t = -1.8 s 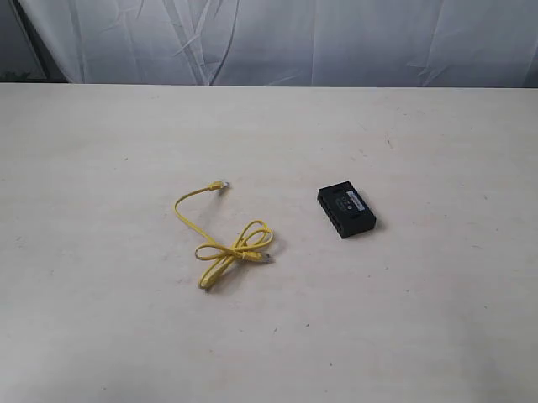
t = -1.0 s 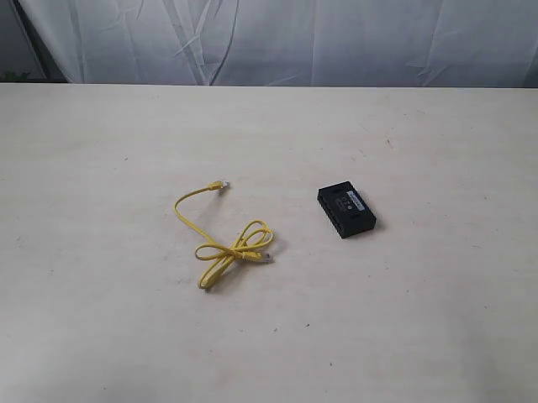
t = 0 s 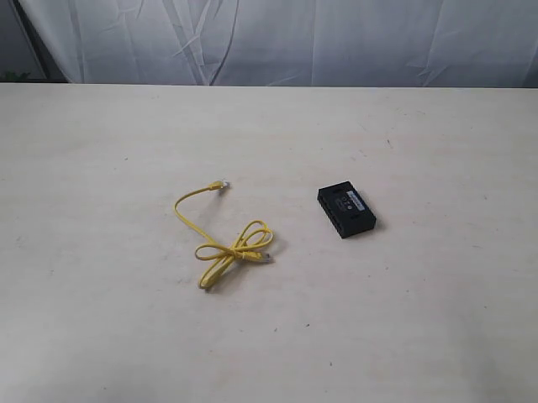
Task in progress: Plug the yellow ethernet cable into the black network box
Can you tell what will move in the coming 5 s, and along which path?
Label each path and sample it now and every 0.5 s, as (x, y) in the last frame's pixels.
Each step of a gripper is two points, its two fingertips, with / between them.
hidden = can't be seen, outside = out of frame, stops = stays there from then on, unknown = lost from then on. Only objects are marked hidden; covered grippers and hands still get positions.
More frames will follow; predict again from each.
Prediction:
robot's right gripper: outside outside outside outside outside outside outside (463, 115)/(463, 115) (389, 154)/(389, 154) (364, 192)/(365, 192) (342, 210)/(377, 198)

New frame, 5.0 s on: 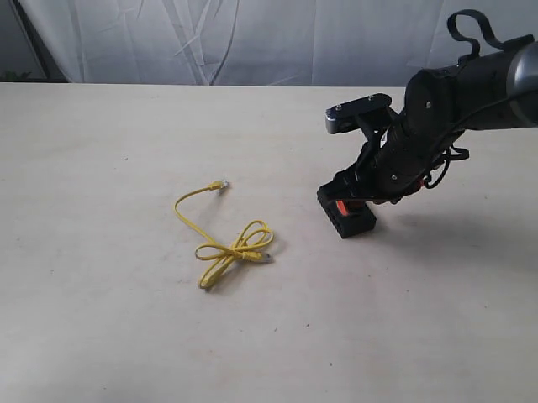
black network box: (346, 209) (346, 209) (346, 209) (347, 210) (347, 210) (352, 203) (356, 212) (357, 225) stops
robot's right gripper: (342, 210)/(377, 198) (338, 217)/(373, 206) (333, 221)/(377, 207) (333, 222)/(377, 208) (339, 227)/(373, 217) (344, 223)/(379, 211) (346, 224)/(383, 213) (343, 239)/(381, 234) (346, 242)/(384, 237) (354, 243)/(389, 230) (353, 241)/(387, 226)

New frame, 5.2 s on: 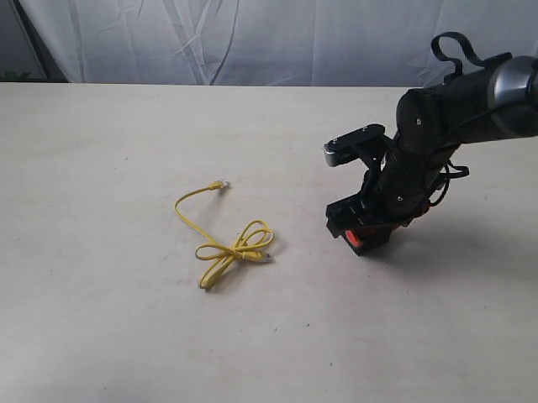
robot's right gripper: (353, 242)/(388, 225) (366, 204)/(383, 196) (389, 194)/(389, 194) (385, 195)/(386, 195) (385, 193)/(386, 193) stops

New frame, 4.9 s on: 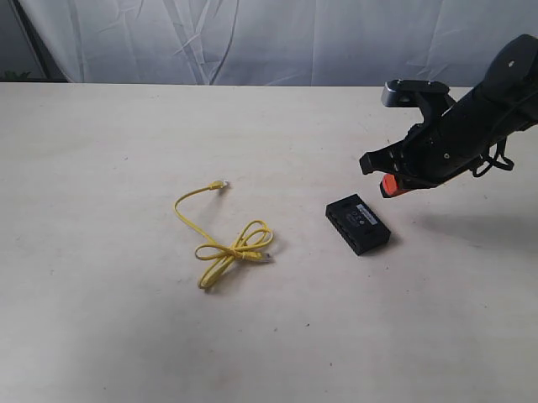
robot's left gripper: outside (108, 121)/(108, 121) (188, 155)/(188, 155) (202, 176)/(202, 176) (221, 163)/(221, 164) (221, 157)/(221, 157) (176, 166)/(176, 167) (190, 185)/(190, 185) (197, 177)/(211, 191) (190, 188)/(203, 203) (193, 181)/(205, 196)
robot's right gripper: (385, 191)/(385, 191) (377, 183)/(377, 183) (378, 172)/(379, 172) (380, 170)/(380, 170) (381, 169)/(381, 169) (382, 167)/(382, 168) (382, 167)/(383, 167) stops

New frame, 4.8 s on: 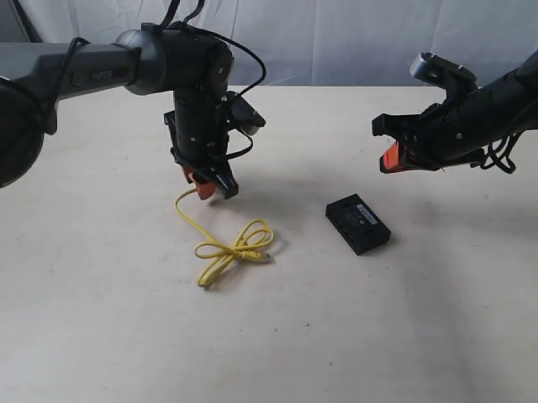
yellow ethernet cable: (226, 239) (213, 230) (200, 233) (187, 256) (198, 303) (197, 323) (195, 325) (196, 325) (196, 326) (196, 323) (194, 307)
black network box: (358, 224) (358, 224) (358, 224) (358, 224) (358, 224) (358, 224) (358, 224) (358, 224) (342, 230) (325, 237) (325, 237)
robot's left gripper: (192, 181)/(204, 197) (193, 186)/(196, 190) (194, 137)/(197, 140) (185, 179)/(187, 183) (230, 226)/(231, 229) (216, 248)/(217, 251) (219, 239)/(220, 242) (218, 242)/(220, 245) (218, 242)/(220, 245) (215, 242)/(217, 245) (209, 235)/(210, 239)
robot's right gripper: (383, 165)/(383, 166) (385, 163)/(385, 163) (385, 164)/(385, 164) (383, 166)/(383, 166) (382, 169)/(382, 169) (394, 185)/(394, 185) (384, 194)/(384, 194) (377, 209)/(378, 209) (362, 211)/(363, 212) (338, 222)/(339, 223) (330, 220)/(330, 220)

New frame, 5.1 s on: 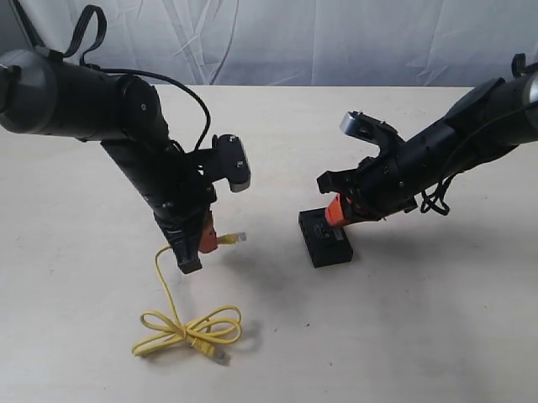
black network box: (325, 237) (325, 237) (313, 243) (301, 249) (292, 252) (289, 253) (288, 253) (288, 253) (288, 252) stops
robot's left gripper: (209, 243)/(209, 247) (211, 245)/(212, 248) (216, 238)/(216, 241) (217, 237)/(218, 240) (220, 250)/(221, 254) (222, 251)/(223, 254) (223, 251)/(224, 254) (226, 249)/(227, 253) (230, 245)/(231, 248) (234, 238)/(235, 241) (234, 238)/(235, 242)
robot's right gripper: (325, 223)/(325, 223) (350, 204)/(350, 204) (341, 222)/(342, 222) (315, 233)/(316, 233) (307, 232)/(308, 232) (304, 231)/(305, 231) (302, 230)/(303, 230) stops

